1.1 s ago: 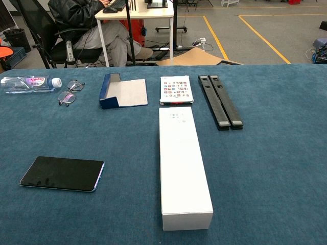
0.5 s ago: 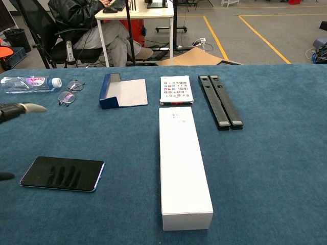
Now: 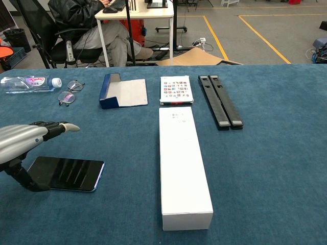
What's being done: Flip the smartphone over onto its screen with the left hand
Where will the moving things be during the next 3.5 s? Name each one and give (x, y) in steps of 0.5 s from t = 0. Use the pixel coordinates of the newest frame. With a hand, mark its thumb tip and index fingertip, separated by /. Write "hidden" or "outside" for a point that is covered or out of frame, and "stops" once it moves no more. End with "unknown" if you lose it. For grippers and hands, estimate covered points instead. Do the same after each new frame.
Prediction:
light blue smartphone: (63, 174) (63, 174) (63, 173) (60, 172) (56, 170) (66, 158) (78, 153) (78, 153)
left robot hand: (50, 188)/(80, 129) (56, 191)/(85, 133) (57, 190)/(84, 145) (50, 185)/(76, 159) (45, 180)/(71, 160) (54, 155)/(76, 152) (69, 133)/(88, 129) (51, 117)/(68, 73)

